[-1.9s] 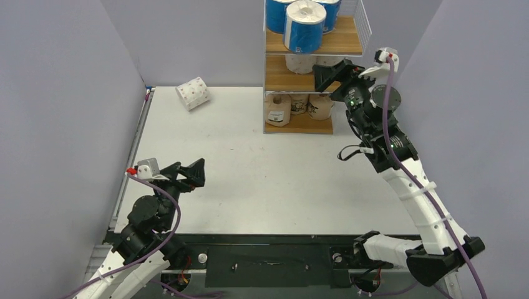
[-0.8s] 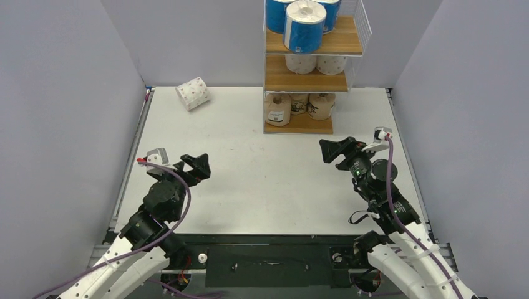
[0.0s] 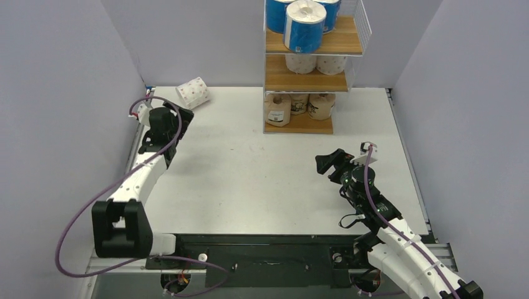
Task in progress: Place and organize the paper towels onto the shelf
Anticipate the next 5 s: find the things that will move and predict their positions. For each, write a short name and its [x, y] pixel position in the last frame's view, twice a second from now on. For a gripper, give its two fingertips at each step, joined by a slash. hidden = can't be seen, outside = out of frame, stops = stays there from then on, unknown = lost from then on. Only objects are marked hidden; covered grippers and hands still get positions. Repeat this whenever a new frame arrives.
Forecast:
white dotted paper towel roll: [193, 93] [193, 93] [193, 93] [194, 93] [195, 93] [196, 93] [196, 93] [200, 94] [204, 97] [229, 102] [255, 129]
robot's left gripper: [178, 131]/[190, 112] [172, 111]/[181, 93] [177, 103]/[186, 90] [178, 98]/[189, 86] [184, 102]/[193, 90] [181, 102]/[192, 90] [183, 96]/[192, 87] [189, 95]/[191, 92] [188, 93]/[191, 90] [209, 94]/[213, 92] [241, 126]/[247, 128]

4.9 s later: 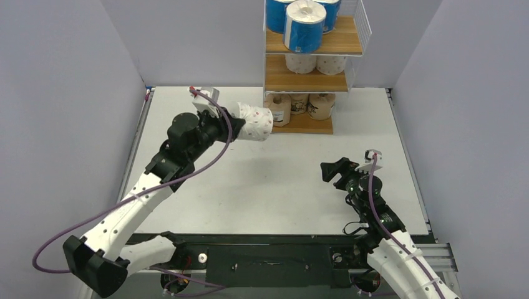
white dotted paper towel roll: [253, 122] [270, 175] [269, 181] [274, 184] [277, 185] [277, 185] [277, 185] [277, 185] [277, 185] [281, 183] [298, 163]
robot's left gripper: [236, 118]/[243, 119] [261, 168]/[267, 173] [272, 177]/[277, 183] [276, 182]/[281, 189] [275, 171]/[294, 192] [230, 160]/[256, 162] [221, 168]/[241, 166] [219, 170]/[238, 169] [221, 172]/[240, 170] [221, 172]/[240, 170] [219, 153]/[241, 153]
robot's right gripper: [322, 164]/[339, 169] [327, 162]/[348, 172] [326, 168]/[349, 179] [325, 168]/[348, 179] [325, 168]/[347, 179] [307, 161]/[328, 169] [285, 168]/[305, 173] [279, 174]/[298, 176] [281, 179]/[296, 180] [284, 179]/[293, 180] [307, 153]/[315, 155]

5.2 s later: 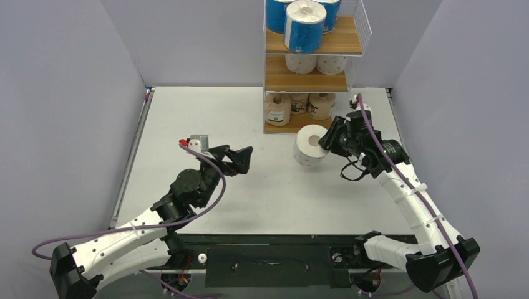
white dotted paper towel roll: [312, 145] [321, 111] [325, 102] [318, 95] [313, 86] [308, 78] [302, 75] [294, 75] [290, 75] stops
robot's left gripper: [228, 144]/[251, 146] [250, 122]/[274, 127] [250, 103]/[276, 110] [271, 95]/[293, 110] [281, 93]/[300, 110] [281, 88]/[302, 103] [281, 88]/[302, 101] [277, 84]/[300, 96] [270, 78]/[295, 86] [266, 76]/[291, 83] [266, 72]/[291, 79]
robot's right gripper: [320, 142]/[328, 145] [333, 110]/[340, 115] [337, 101]/[344, 106] [330, 96]/[337, 102] [325, 82]/[331, 88] [320, 77]/[326, 83] [312, 73]/[317, 79] [306, 72]/[312, 78] [300, 69]/[308, 78] [301, 69]/[310, 79] [306, 74]/[315, 83]

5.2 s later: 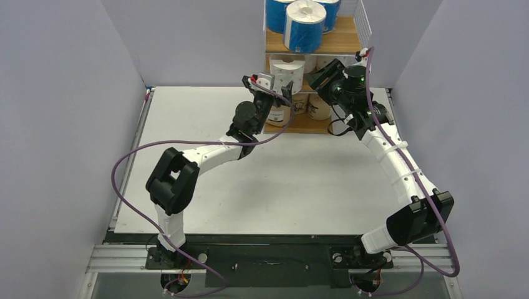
robot's left gripper: [265, 73]/[291, 80] [239, 80]/[266, 85] [215, 132]/[238, 132] [194, 167]/[215, 165] [194, 172]/[214, 170] [196, 174]/[216, 172] [198, 174]/[218, 173] stops
robot's right gripper: [307, 77]/[315, 86] [319, 87]/[329, 95] [318, 93]/[337, 100] [296, 96]/[317, 98] [287, 91]/[307, 90] [284, 87]/[303, 87] [282, 83]/[300, 83] [280, 80]/[298, 81] [276, 79]/[294, 80] [286, 82]/[303, 83] [297, 81]/[302, 83]

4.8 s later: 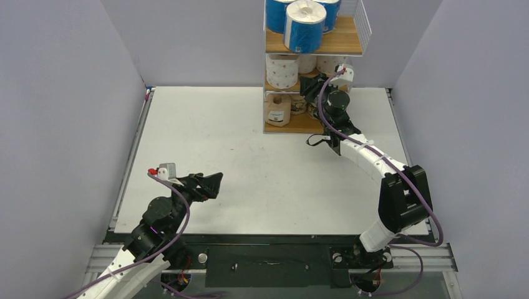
robot's left gripper: [202, 173]/[221, 172] [202, 173]/[221, 172] [202, 173]/[221, 172] [201, 173]/[221, 172] [204, 173]/[223, 172] [211, 169]/[231, 169] [212, 164]/[231, 165] [210, 164]/[229, 165] [209, 164]/[228, 165] [208, 164]/[227, 164] [205, 166]/[225, 162]
robot's right gripper: [301, 77]/[306, 79] [294, 81]/[298, 82] [290, 76]/[294, 78] [290, 77]/[295, 79] [303, 74]/[317, 77] [320, 46]/[348, 56] [297, 49]/[326, 57] [301, 47]/[329, 56] [297, 46]/[324, 55] [315, 52]/[343, 63] [333, 95]/[359, 105]

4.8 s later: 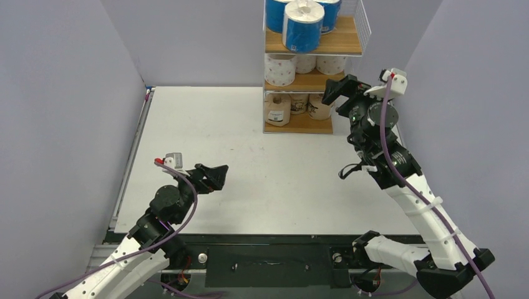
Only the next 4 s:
robot's left gripper: [207, 167]/[227, 165] [203, 163]/[225, 156] [186, 164]/[211, 157] [166, 158]/[188, 148] [170, 151]/[194, 147] [169, 158]/[192, 153] stops
robot's right gripper: [329, 80]/[356, 90] [339, 124]/[362, 136] [354, 135]/[376, 152] [364, 138]/[382, 158] [368, 141]/[387, 160] [374, 137]/[396, 155] [374, 149]/[397, 163] [362, 151]/[384, 162] [362, 149]/[385, 160]

